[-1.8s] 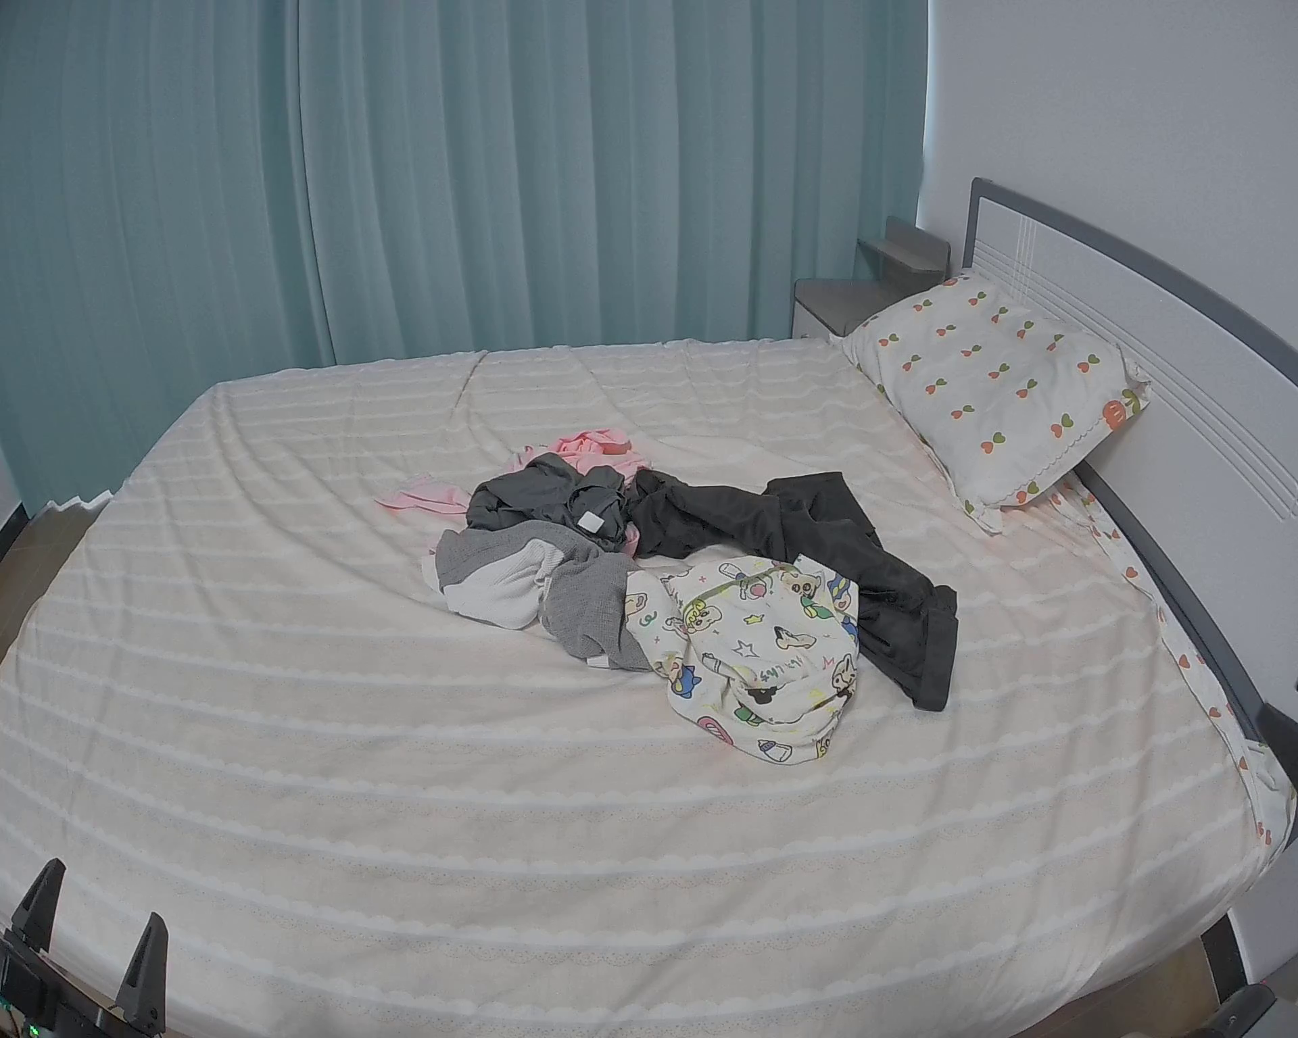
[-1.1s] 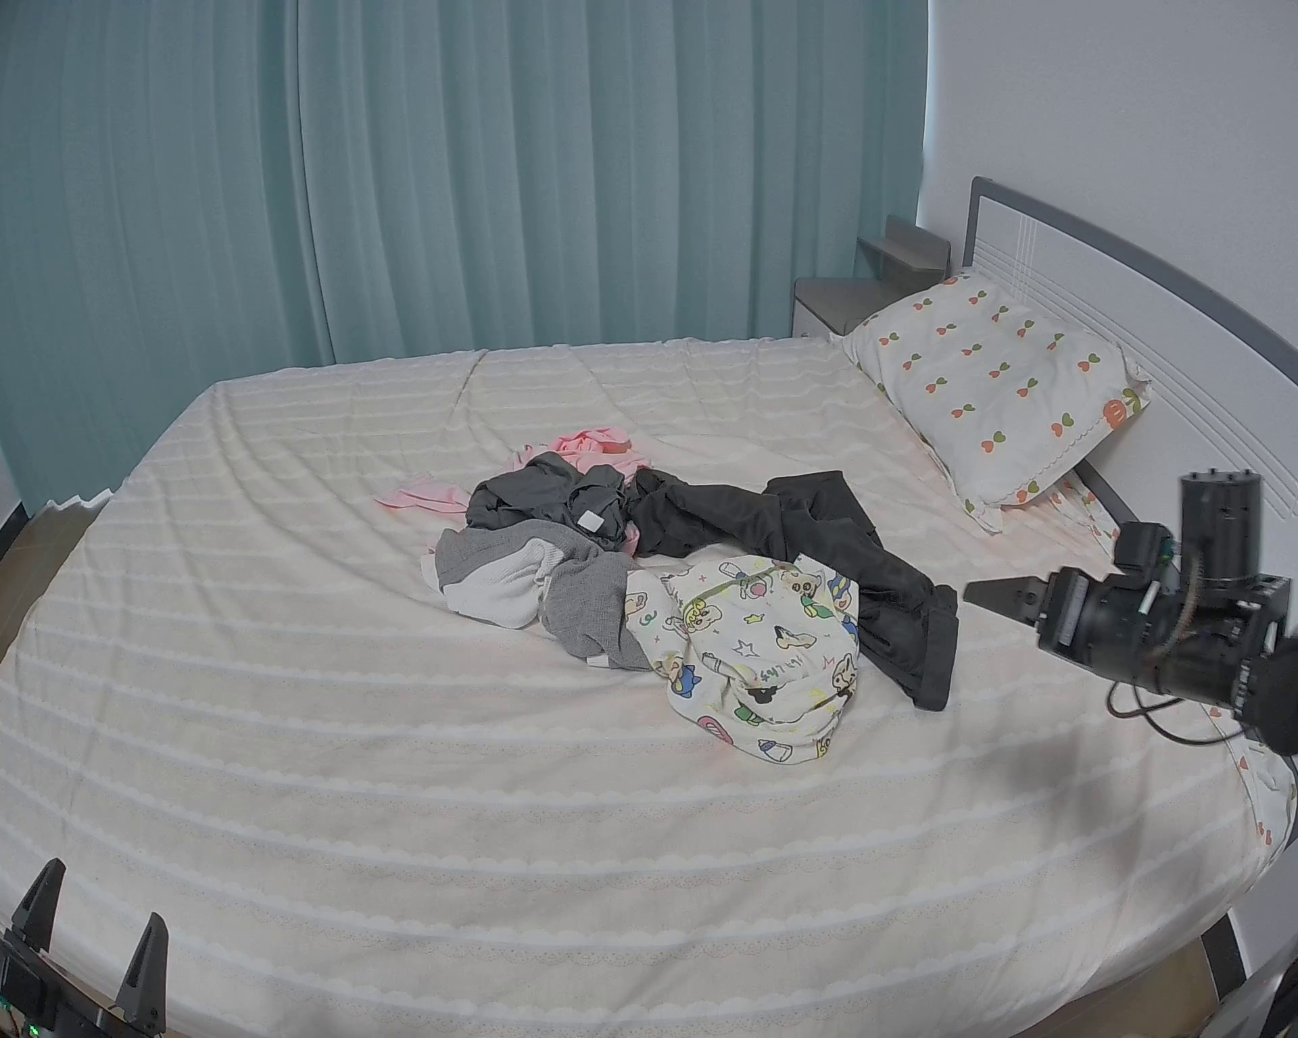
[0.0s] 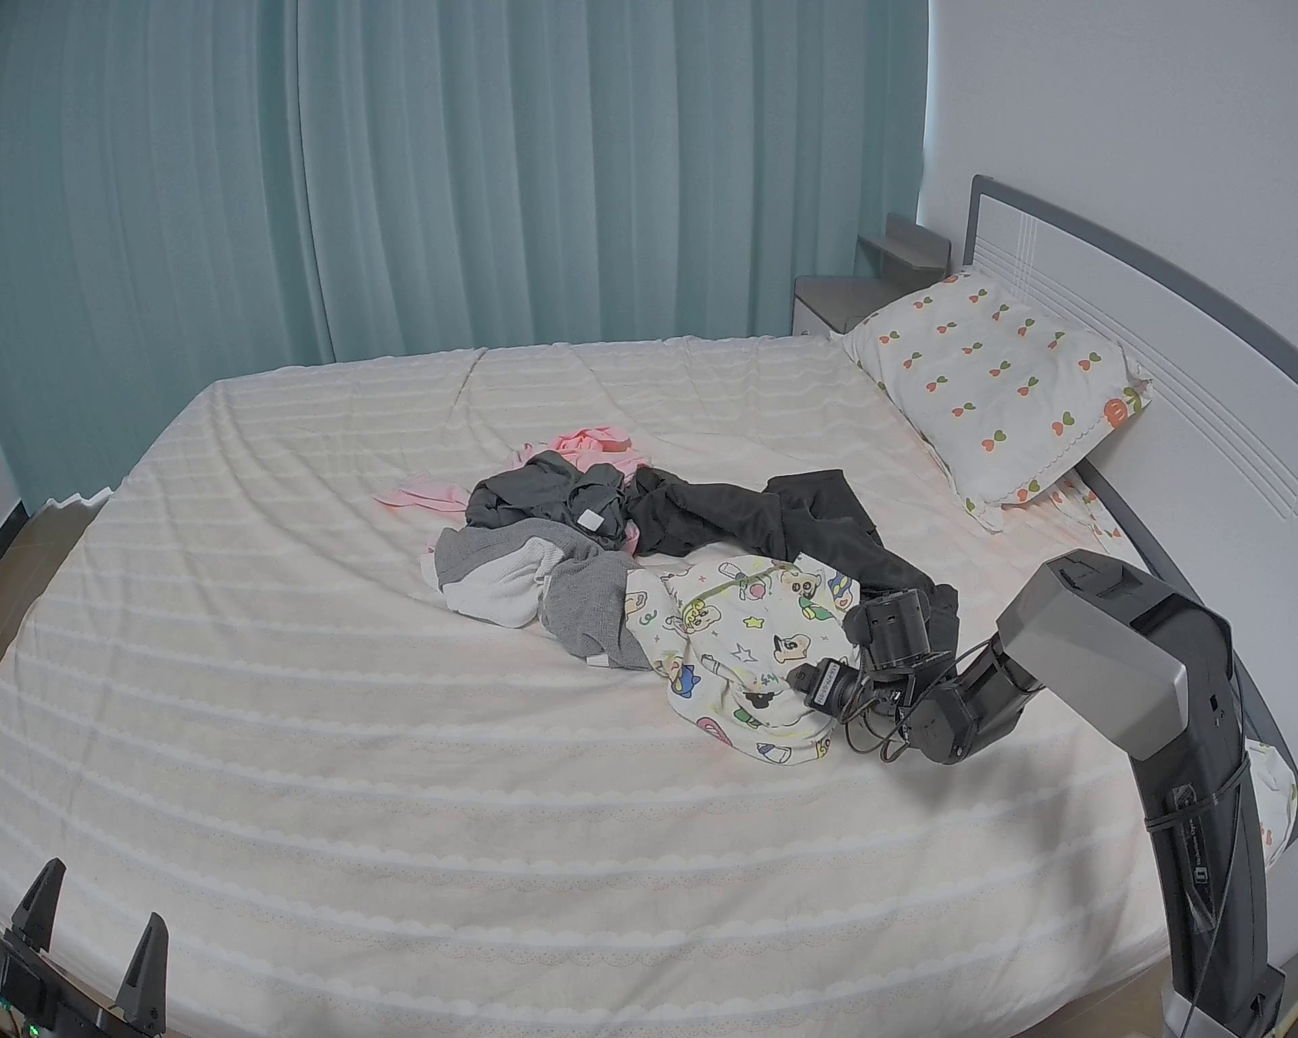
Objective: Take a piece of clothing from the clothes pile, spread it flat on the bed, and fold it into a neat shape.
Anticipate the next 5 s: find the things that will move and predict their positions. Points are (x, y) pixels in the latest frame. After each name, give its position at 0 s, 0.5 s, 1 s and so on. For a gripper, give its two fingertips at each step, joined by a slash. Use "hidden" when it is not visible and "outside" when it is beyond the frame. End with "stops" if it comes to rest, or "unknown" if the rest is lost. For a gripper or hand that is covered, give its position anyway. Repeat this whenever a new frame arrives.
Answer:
cartoon-print pajama shirt: (750, 653) (750, 653) (750, 653) (750, 653) (750, 653) (745, 650) (770, 648) (821, 646) (779, 637) (736, 678) (673, 671)
robot's left gripper: (64, 865)/(157, 917) (64, 865)/(157, 917) (64, 865)/(157, 917) (64, 865)/(157, 917) (64, 865)/(157, 917) (64, 865)/(157, 917) (64, 865)/(157, 917) (64, 865)/(157, 917) (64, 865)/(158, 917) (55, 849)/(148, 907) (142, 766)/(189, 877)
robot's right gripper: (796, 674)/(866, 706) (815, 702)/(891, 726) (801, 711)/(881, 729) (791, 721)/(874, 729) (760, 727)/(834, 731) (783, 698)/(791, 701) (816, 607)/(824, 611) (853, 542)/(860, 546) (791, 551)/(800, 554) (744, 594)/(754, 596) (671, 550)/(682, 554)

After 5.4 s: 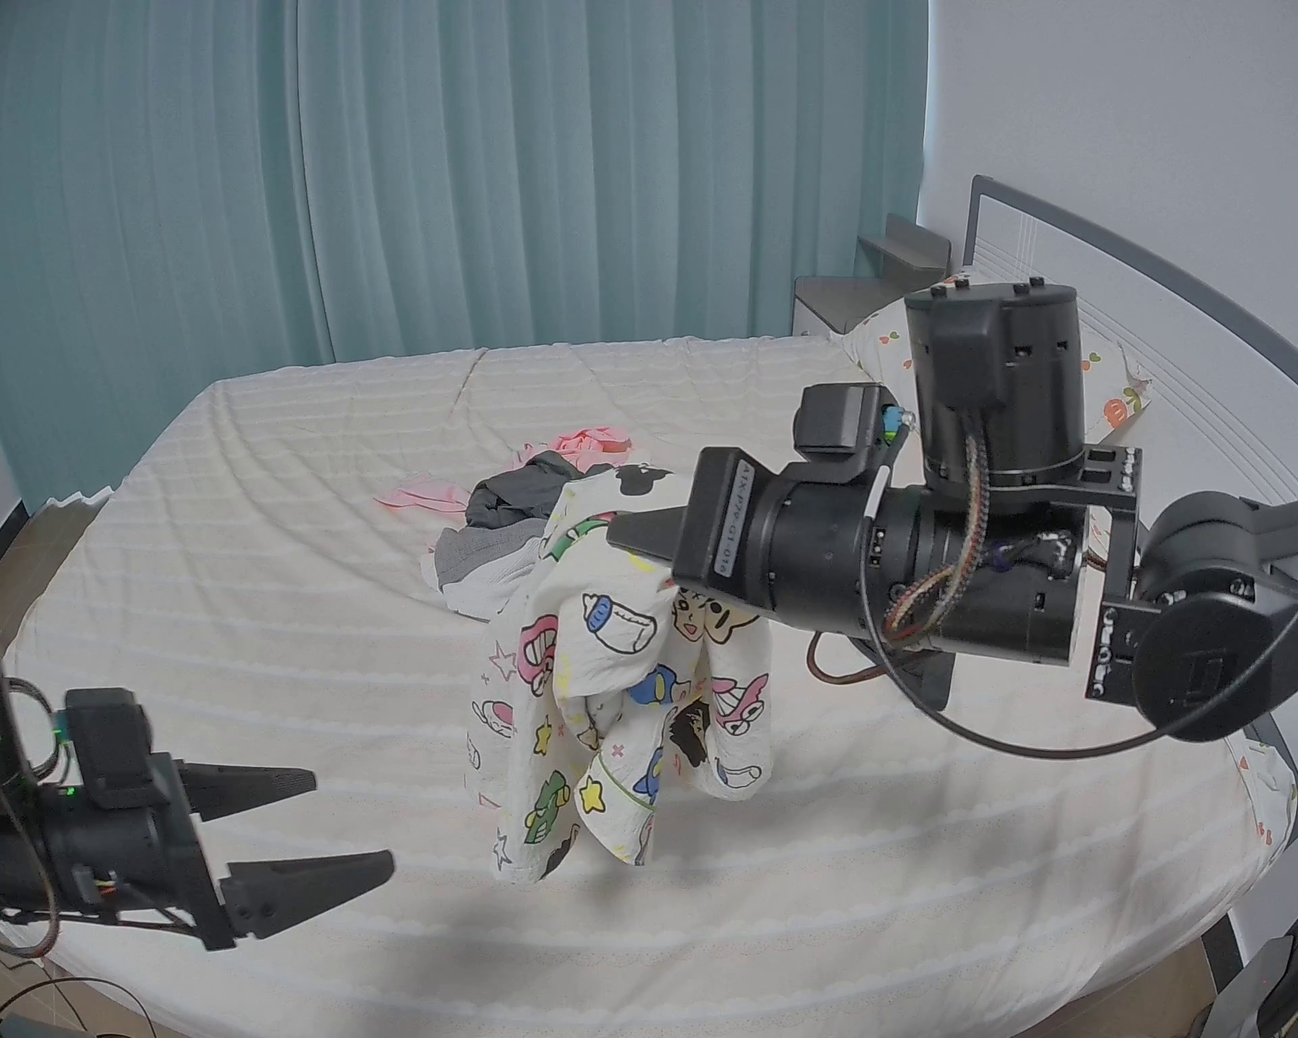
cartoon-print pajama shirt: (614, 665) (616, 678) (618, 690) (633, 723) (657, 770) (574, 728) (570, 662) (562, 648) (564, 649) (565, 652) (581, 638)
robot's left gripper: (327, 778)/(405, 851) (434, 770)/(528, 812) (499, 761)/(572, 782) (539, 775)/(543, 775) (511, 679)/(515, 679) (484, 525)/(489, 524) (496, 412)/(501, 409) (492, 403)/(497, 400) (488, 403)/(493, 400) (486, 424)/(491, 421) (432, 451)/(437, 448)
robot's right gripper: (610, 526)/(622, 532) (586, 545)/(599, 552) (591, 566)/(603, 572) (648, 576)/(659, 582) (648, 626)/(748, 670) (689, 746)/(788, 749) (613, 841)/(720, 818) (561, 838)/(671, 820) (565, 803)/(671, 791) (658, 796)/(662, 796) (735, 730)/(740, 730)

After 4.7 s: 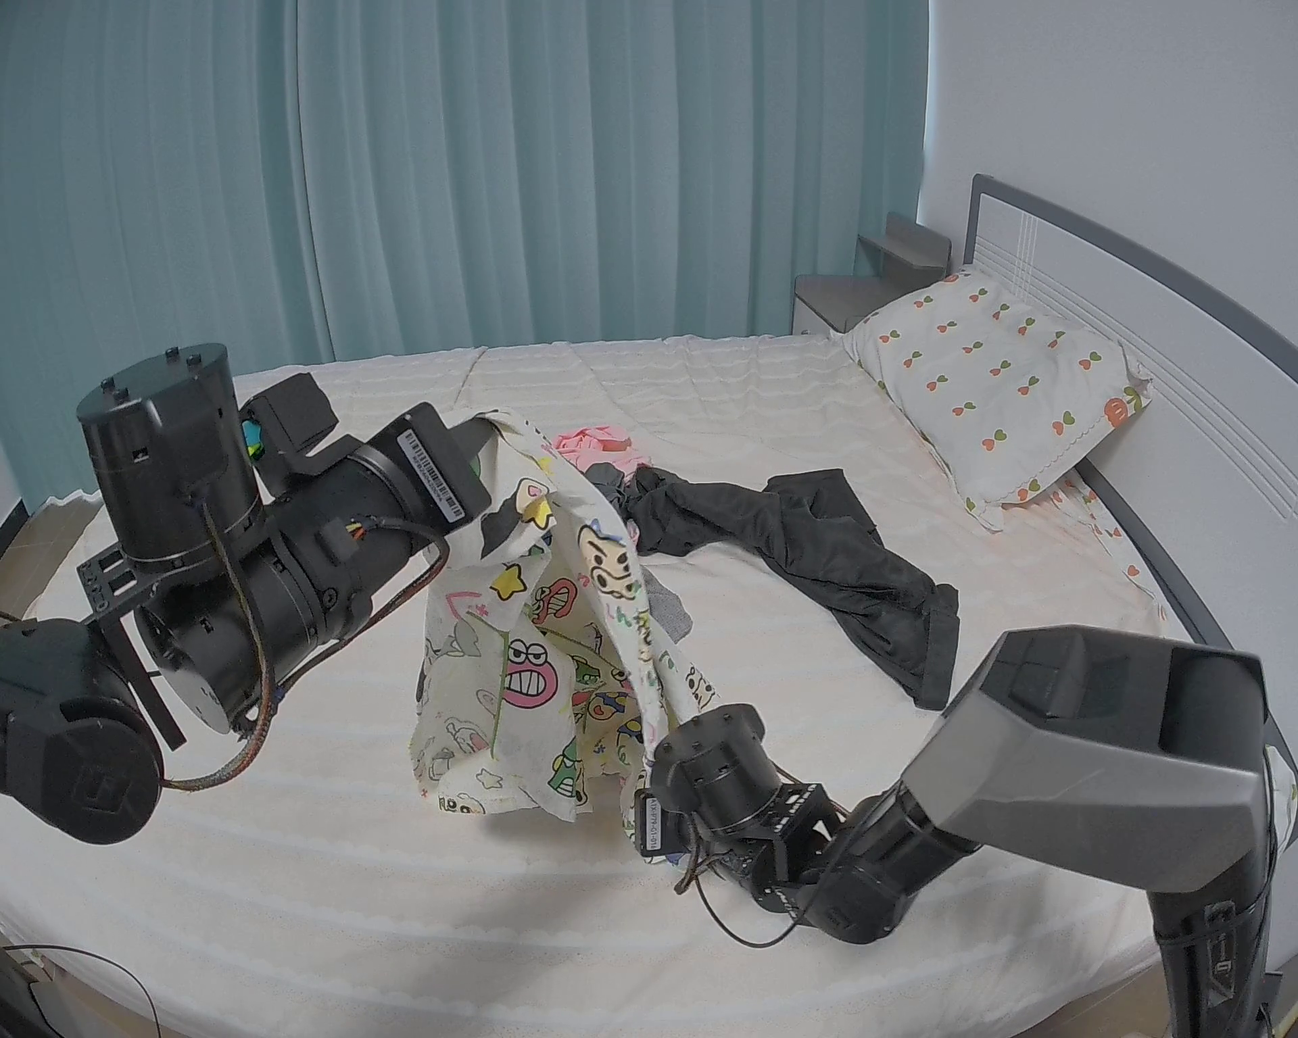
cartoon-print pajama shirt: (564, 653) (592, 629) (667, 591) (675, 554) (671, 590) (665, 596) (649, 618) (640, 635) (631, 652) (622, 654) (620, 662)
robot's left gripper: (474, 440)/(479, 437) (407, 463)/(412, 461) (396, 492)/(401, 489) (370, 484)/(374, 482) (360, 514)/(365, 512) (338, 523)/(343, 520) (320, 526)/(325, 524) (318, 538)/(322, 536) (303, 559)/(308, 557) (296, 562)/(300, 559) (299, 571)/(303, 569)
robot's right gripper: (678, 782)/(683, 781) (805, 643)/(810, 643) (880, 416)/(884, 418) (913, 350)/(917, 352) (917, 370)/(921, 372) (914, 367)/(919, 369) (905, 405)/(910, 407) (862, 436)/(867, 438) (826, 461)/(831, 463) (800, 462)/(805, 464) (800, 468)/(805, 469)

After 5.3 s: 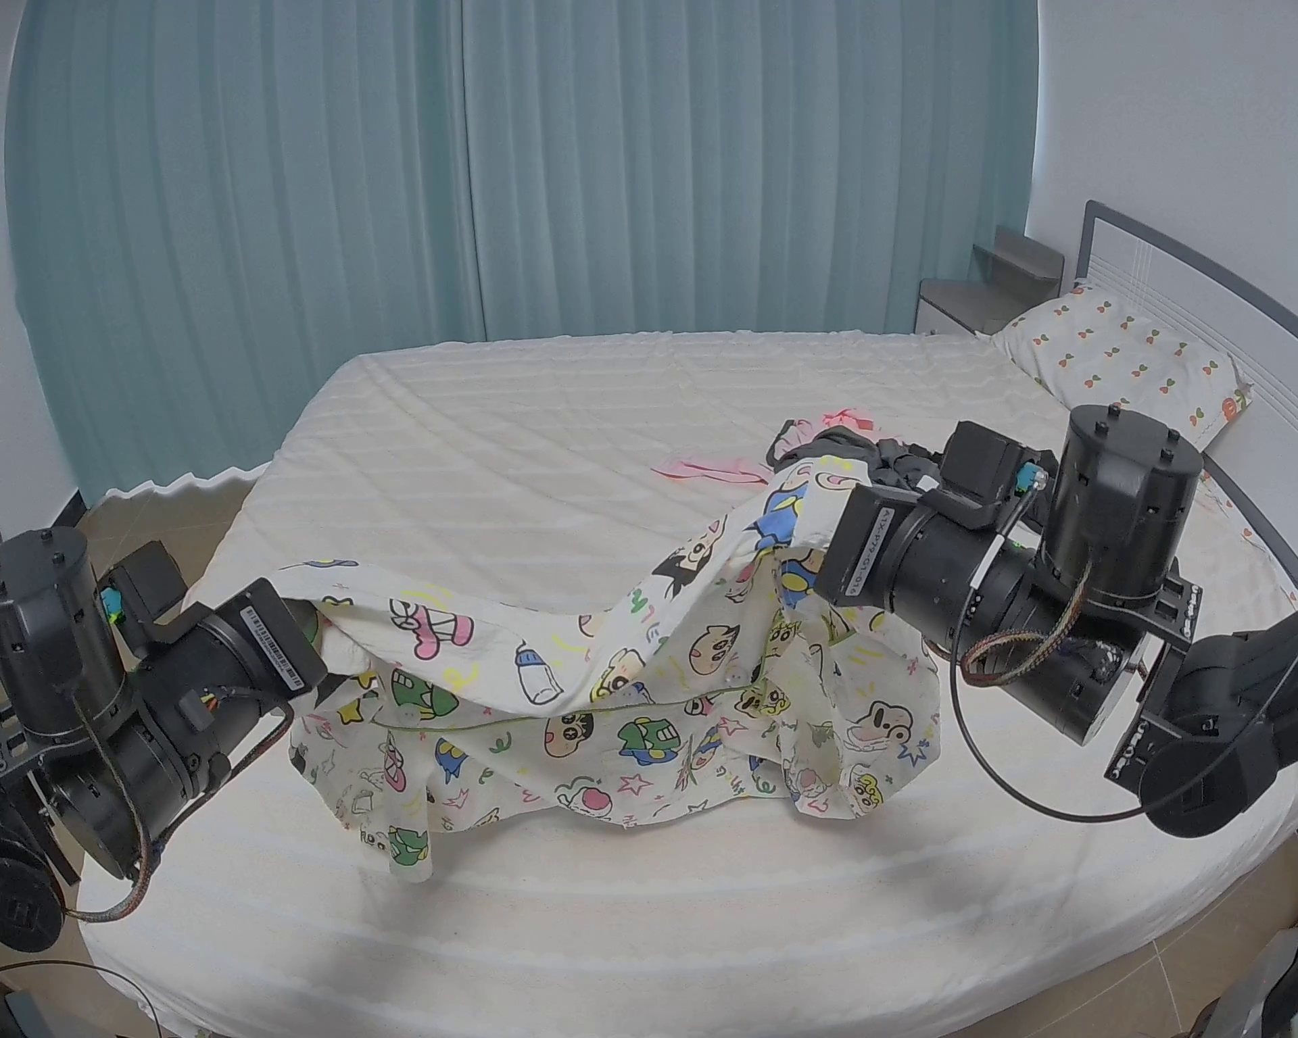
cartoon-print pajama shirt: (625, 675) (634, 690) (645, 704) (670, 733) (687, 782) (685, 790) (678, 787) (671, 789) (658, 811) stops
robot's left gripper: (322, 592)/(326, 589) (341, 638)/(346, 636) (316, 633)/(320, 631) (245, 629)/(248, 628) (262, 702)/(266, 701) (359, 708)/(364, 706) (411, 631)/(416, 629) (456, 618)/(460, 617) (453, 634)/(469, 628) (369, 655)/(442, 618) (346, 685)/(414, 640)
robot's right gripper: (790, 487)/(796, 488) (807, 524)/(813, 524) (857, 539)/(861, 539) (981, 515)/(983, 515) (986, 516)/(988, 517) (895, 588)/(899, 588) (881, 543)/(886, 543) (833, 549)/(837, 549) (782, 578)/(810, 583) (764, 584)/(834, 608) (851, 645)/(915, 674)

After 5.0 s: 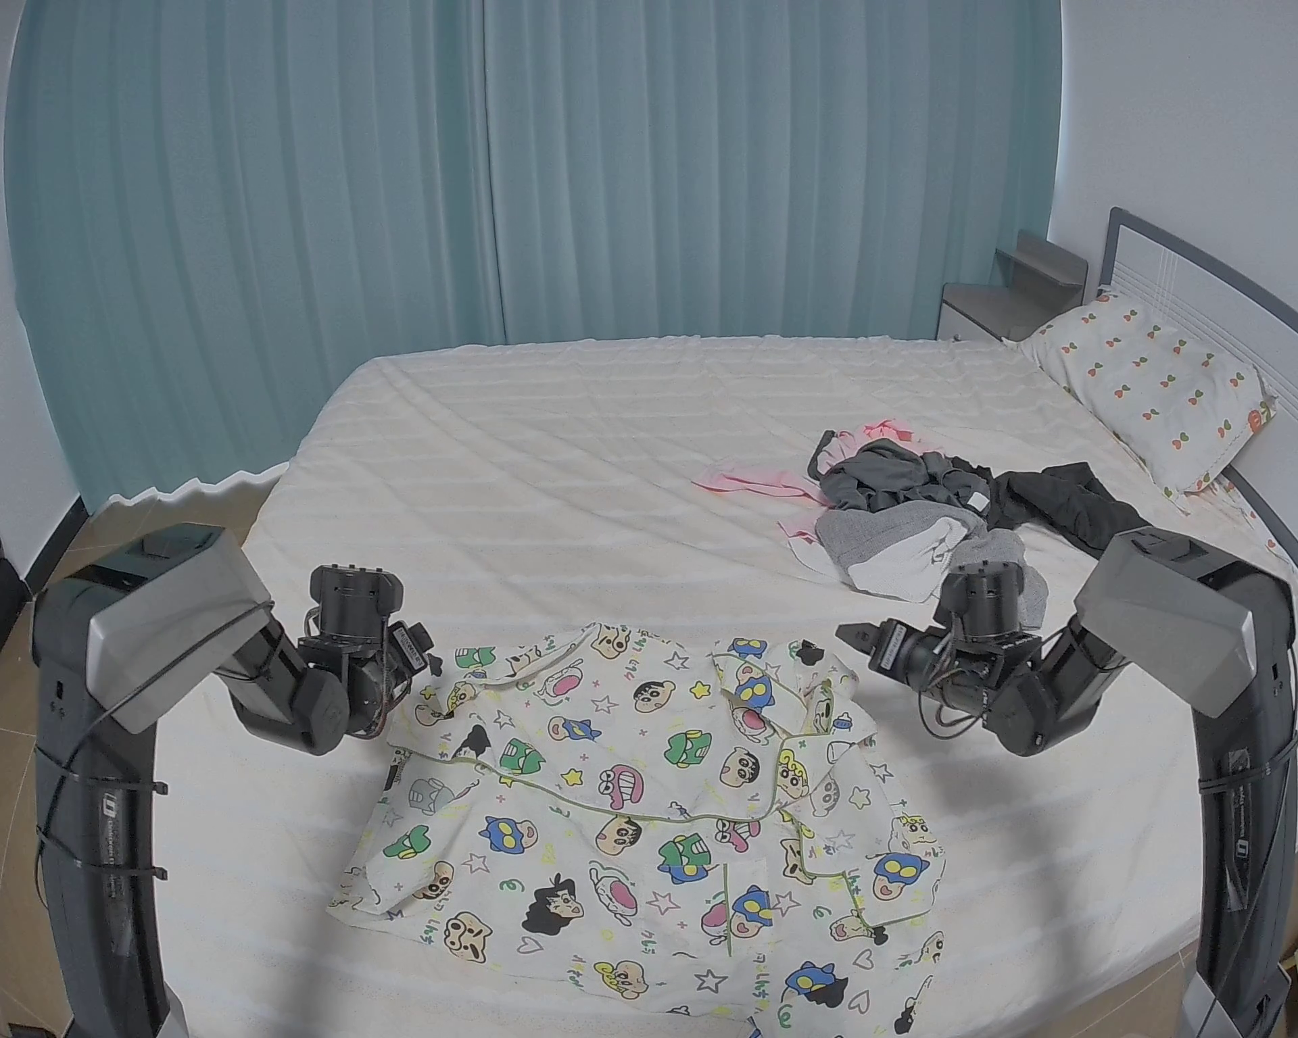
cartoon-print pajama shirt: (655, 819) (655, 819) (655, 819) (655, 819) (655, 819) (658, 819) (665, 819) (674, 819) (684, 819) stops
robot's left gripper: (346, 685)/(414, 640) (381, 747)/(443, 682) (416, 777)/(477, 712) (419, 788)/(480, 725) (420, 792)/(482, 730) (419, 794)/(482, 732) (414, 779)/(474, 717) (410, 795)/(471, 734) (398, 803)/(458, 744) (400, 812)/(454, 750) (399, 819)/(453, 757)
robot's right gripper: (851, 645)/(915, 674) (894, 745)/(964, 745) (852, 772)/(927, 765) (870, 771)/(945, 763) (846, 791)/(920, 774) (889, 781)/(893, 781) (961, 753)/(965, 753) (979, 742)/(1001, 741) (897, 672)/(971, 691) (765, 644)/(831, 690) (727, 667)/(791, 717)

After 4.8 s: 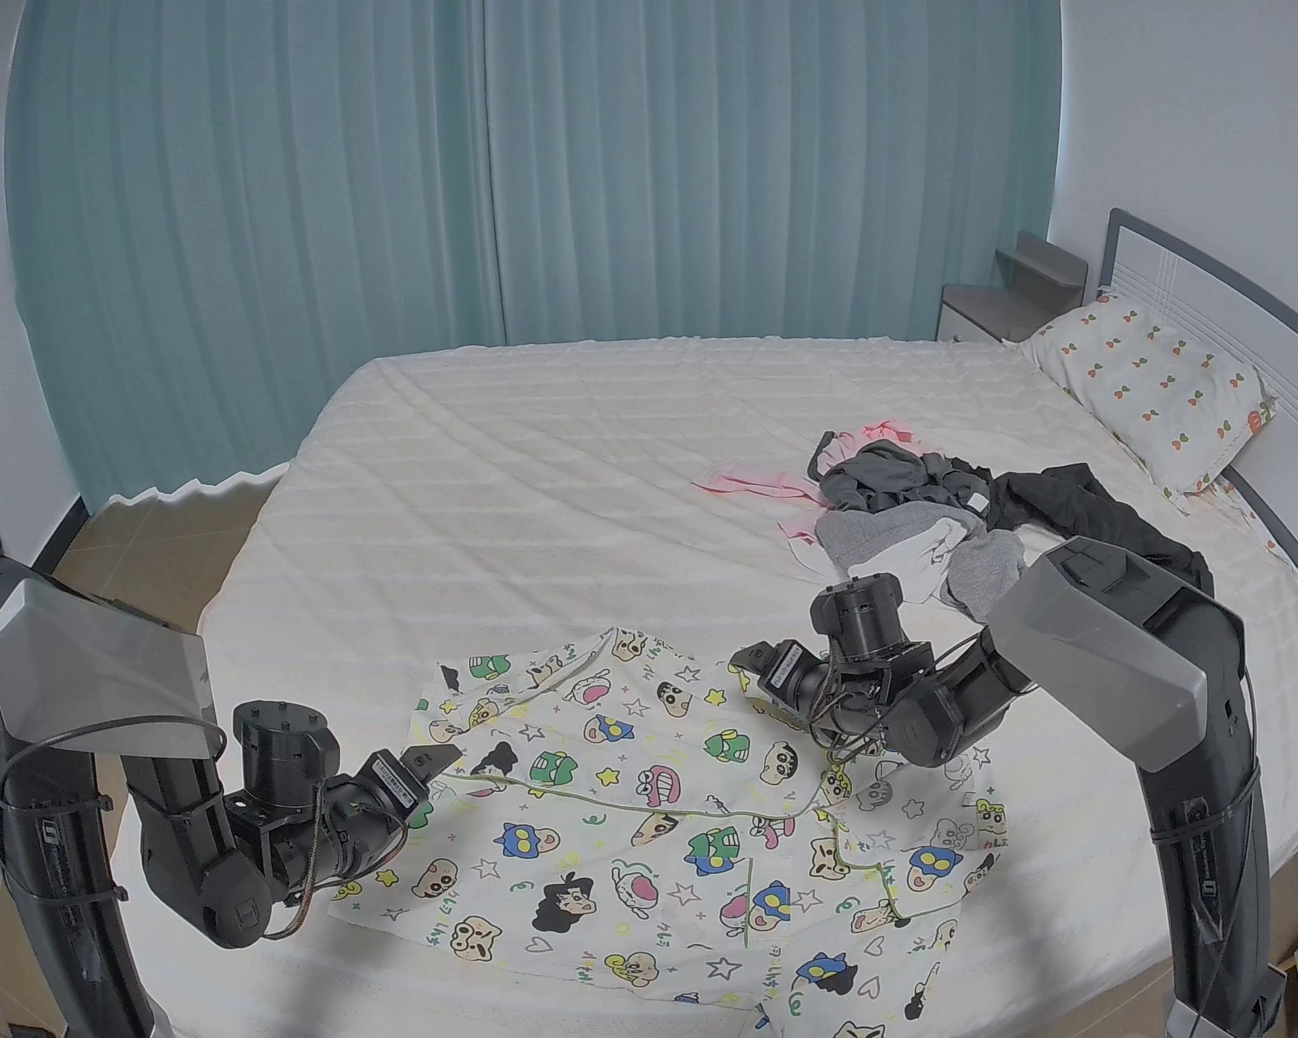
robot's right gripper: (736, 662)/(799, 713) (736, 660)/(800, 709) (768, 510)/(828, 562) (765, 635)/(832, 677) (775, 684)/(845, 723) (764, 702)/(836, 737) (771, 548)/(828, 599) (827, 553)/(880, 602) (803, 619)/(865, 656) (762, 665)/(828, 698) (761, 620)/(824, 657)

